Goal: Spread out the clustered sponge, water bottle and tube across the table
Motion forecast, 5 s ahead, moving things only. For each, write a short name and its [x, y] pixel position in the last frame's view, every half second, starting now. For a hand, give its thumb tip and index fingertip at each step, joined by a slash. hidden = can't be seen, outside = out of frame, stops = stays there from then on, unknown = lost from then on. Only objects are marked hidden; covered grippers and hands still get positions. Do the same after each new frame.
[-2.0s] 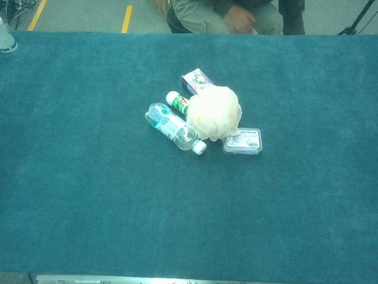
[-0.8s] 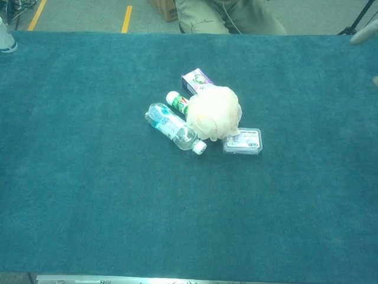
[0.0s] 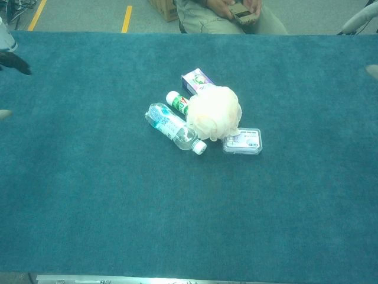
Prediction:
white mesh bath sponge: [214, 112] [214, 112] [214, 112] [215, 114] [223, 112] [239, 81] [232, 74] [241, 78] [244, 82] stops
left robot hand: [11, 113]/[31, 73] [39, 121]/[64, 83] [11, 120]/[35, 78] [0, 119]/[17, 77] [0, 118]/[9, 74] [0, 117]/[8, 74] [0, 117]/[11, 73] [17, 122]/[40, 79] [56, 132]/[86, 93] [103, 137]/[136, 102] [131, 135]/[166, 105]
right robot hand: [367, 69]/[343, 32] [325, 82]/[299, 43] [250, 114]/[203, 57] [229, 125]/[187, 85] [232, 124]/[206, 95] [240, 90]/[227, 65] [236, 80]/[218, 43] [236, 69]/[212, 19] [266, 47]/[243, 3] [297, 28]/[272, 0] [312, 20]/[286, 0]

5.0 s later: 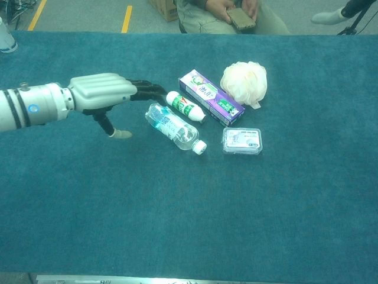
clear water bottle: [174, 127] [174, 127] [172, 128] [160, 137] [139, 156] [135, 159] [135, 159] [130, 163] [113, 156] [99, 133] [101, 126]
left robot hand: [131, 135]/[166, 105] [145, 140]/[184, 111] [148, 141]/[183, 117] [133, 142]/[167, 119] [106, 142]/[148, 113] [92, 156]/[134, 127] [102, 175]/[144, 143] [111, 175]/[142, 149] [98, 163]/[120, 144] [83, 139]/[104, 119] [82, 130]/[104, 109]
right robot hand: [312, 20]/[286, 0] [322, 14]/[297, 0] [332, 14]/[307, 0] [334, 13]/[308, 0] [334, 11]/[308, 0] [330, 14]/[305, 0] [331, 18]/[305, 0] [333, 18]/[308, 0] [334, 17]/[308, 0] [334, 17]/[308, 0] [334, 20]/[308, 0]

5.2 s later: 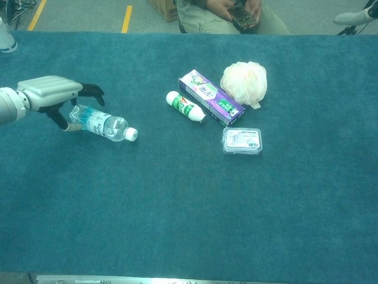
small white bottle with green label: [185, 106] [185, 106] [185, 106] [185, 106] [185, 106] [185, 106] [185, 106] [185, 106] [185, 106] [175, 113] [149, 129]
left robot hand: [81, 127]/[103, 105] [80, 119]/[103, 95] [82, 115]/[107, 87] [58, 107]/[81, 71] [7, 99]/[26, 54] [0, 104]/[14, 58] [0, 108]/[8, 62] [0, 108]/[5, 62] [0, 108]/[2, 62] outside outside
right robot hand: [334, 21]/[308, 0] [319, 47]/[291, 0] [297, 58]/[264, 2] [263, 73]/[223, 19] [216, 100]/[172, 56] [204, 112]/[167, 73] [203, 117]/[170, 82] [207, 117]/[172, 86] [202, 119]/[169, 87] [194, 127]/[159, 95] [187, 137]/[147, 105]

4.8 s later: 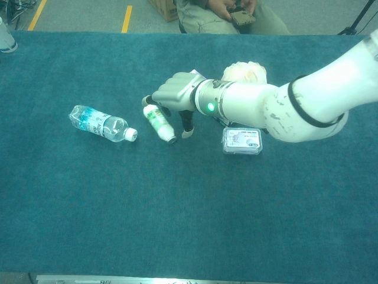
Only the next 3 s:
small white bottle with green label: [159, 123] [144, 131] stops
right robot hand: [183, 137]/[144, 104] [193, 132]/[152, 98] [214, 110]/[176, 71] [259, 80]/[229, 34] [323, 57]/[300, 6] [370, 49]/[348, 0] outside

